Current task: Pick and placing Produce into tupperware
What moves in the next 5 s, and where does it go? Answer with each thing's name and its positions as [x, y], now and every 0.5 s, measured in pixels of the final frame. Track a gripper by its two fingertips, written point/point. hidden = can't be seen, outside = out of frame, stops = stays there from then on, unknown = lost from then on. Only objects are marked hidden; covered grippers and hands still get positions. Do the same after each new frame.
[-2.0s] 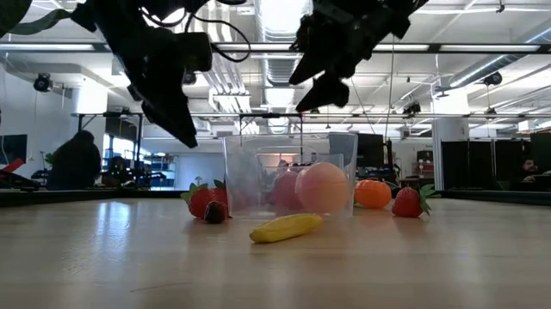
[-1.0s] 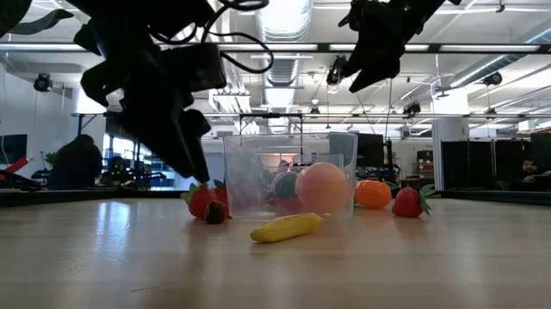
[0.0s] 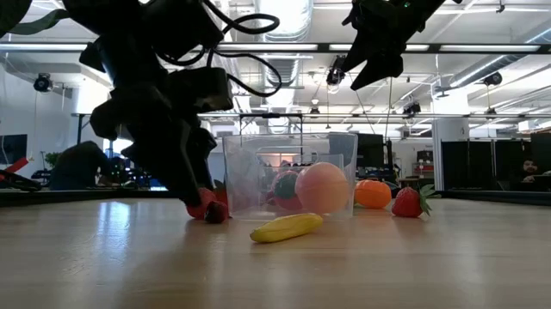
red strawberry: [201, 203] [201, 203] [200, 201] [195, 138] [253, 94] [253, 180] [255, 197] stops
robot's left gripper: [211, 204]/[197, 205] [210, 204]/[199, 206] [210, 203]/[204, 205] [201, 140]/[194, 136] [261, 96]/[260, 88] [279, 120]/[283, 109] [255, 71]/[258, 48] [244, 43]/[244, 15] [247, 54]/[248, 29] [256, 42]/[257, 16] [255, 42]/[255, 18]
robot's right gripper: [343, 73]/[352, 89] [343, 73]/[352, 89] [343, 73]/[352, 89] [343, 72]/[352, 89] [342, 72]/[351, 88] [342, 72]/[351, 88] [339, 70]/[349, 87] [332, 72]/[344, 89] [363, 96]/[375, 108] [390, 125]/[399, 138] [388, 125]/[397, 139]

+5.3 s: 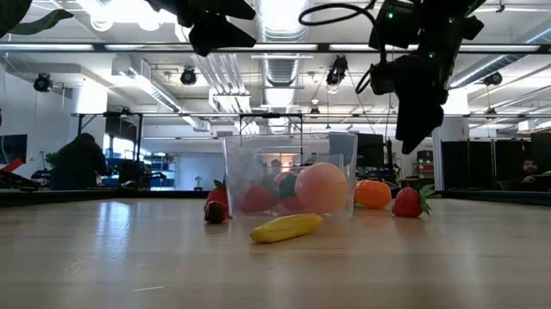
small orange: [373, 194] [373, 194] [373, 194] [373, 194] [372, 194] [368, 195] [369, 194] [369, 194] [369, 194] [345, 155] [322, 115]
robot's left gripper: [255, 42]/[254, 18] [251, 44]/[250, 20] [248, 43]/[247, 21] [231, 41]/[230, 22] [223, 51]/[220, 34] [223, 51]/[220, 34] [223, 51]/[220, 34] [223, 51]/[220, 34] [223, 51]/[220, 34] [223, 51]/[220, 34] [226, 47]/[223, 30]
robot's right gripper: [399, 141]/[405, 153] [393, 158]/[396, 165] [386, 167]/[389, 171] [383, 166]/[389, 172] [384, 175]/[389, 179] [373, 193]/[377, 194] [358, 197]/[365, 198] [357, 203]/[363, 203] [358, 204]/[363, 204] [367, 166]/[372, 172] [314, 106]/[321, 121]

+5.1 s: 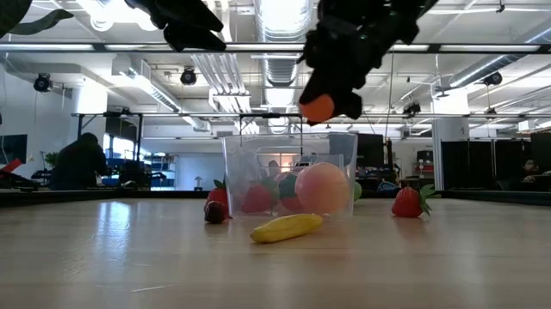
robot's left gripper: [225, 48]/[223, 30] [224, 50]/[221, 33] [223, 50]/[221, 34] [224, 50]/[221, 33] [224, 50]/[221, 34] [224, 50]/[221, 34] [228, 58]/[225, 42] [228, 54]/[227, 37] [228, 53]/[227, 36] [226, 53]/[221, 37] [219, 47]/[209, 29]
robot's right gripper: [302, 105]/[309, 123] [306, 106]/[315, 125] [395, 168]/[414, 170] [395, 182]/[423, 185] [395, 202]/[423, 204] [401, 205]/[419, 206] [401, 204]/[411, 205] [376, 170]/[382, 173] [305, 127]/[311, 132] [287, 121]/[305, 132] [354, 117]/[364, 120]

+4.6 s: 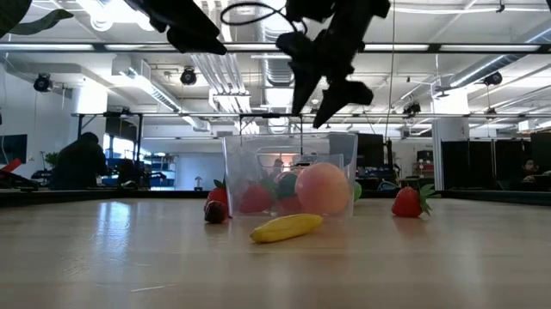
red strawberry: [220, 198] [220, 198] [220, 198] [220, 198] [220, 198] [220, 198] [220, 198] [220, 198] [218, 199] [221, 191] [252, 153]
robot's left gripper: [226, 50]/[219, 34] [220, 45]/[210, 26] [221, 49]/[218, 21] [175, 98]/[183, 71] [190, 133]/[184, 118] [211, 176]/[207, 167] [213, 198]/[213, 193] [212, 203]/[214, 201] [222, 212]/[227, 211] [211, 210]/[213, 209] [221, 135]/[221, 129]
robot's right gripper: [297, 115]/[315, 126] [351, 113]/[360, 117] [359, 120]/[365, 122] [387, 104]/[400, 112] [410, 100]/[423, 113] [407, 99]/[419, 111] stops

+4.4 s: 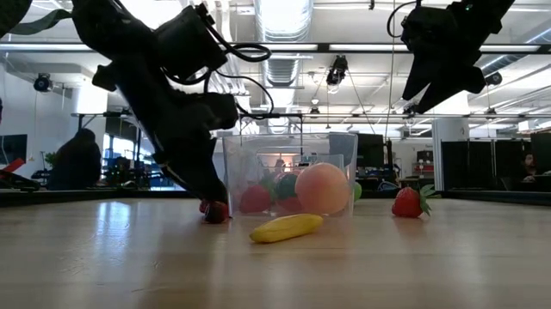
red strawberry: [215, 198] [246, 160] [276, 122] [286, 130] [282, 167] [279, 197] stops
robot's left gripper: [217, 212]/[219, 211] [212, 155]/[212, 149] [275, 89]/[273, 85] [305, 122]/[308, 113] [220, 138]/[228, 122] [207, 161]/[229, 141] [228, 155]/[222, 142] [210, 174]/[202, 165] [212, 173]/[207, 162] stops
robot's right gripper: [405, 101]/[417, 112] [405, 101]/[416, 112] [407, 105]/[418, 115] [413, 109]/[425, 120] [417, 116]/[427, 125] [416, 115]/[426, 125] [416, 116]/[427, 125] [426, 131]/[435, 143] [423, 171]/[426, 184] [410, 200]/[411, 209] [390, 202]/[395, 206]

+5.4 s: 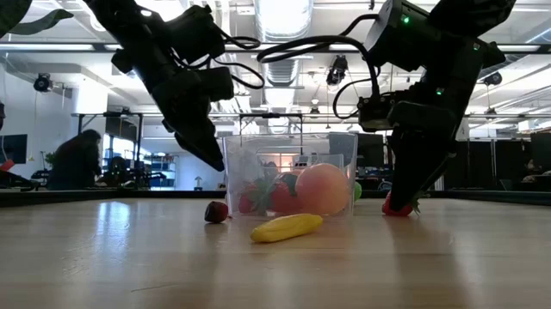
red strawberry: [400, 202] [402, 201] [361, 195] [321, 189] [288, 184] stops
robot's left gripper: [222, 168]/[219, 160] [224, 167]/[222, 159] [224, 167]/[222, 158] [212, 174]/[215, 163] [213, 174]/[215, 164] [233, 181]/[222, 171] [236, 196]/[227, 196] [234, 198]/[225, 200] [218, 207]/[209, 210] [211, 210]/[204, 212] [196, 207]/[192, 208]
robot's right gripper: [392, 213]/[397, 215] [394, 209]/[398, 210] [339, 93]/[347, 103] [291, 124]/[303, 137] [296, 98]/[313, 108] [334, 93]/[351, 101] [337, 100]/[354, 107] [338, 102]/[355, 109] [341, 107]/[358, 113] stops

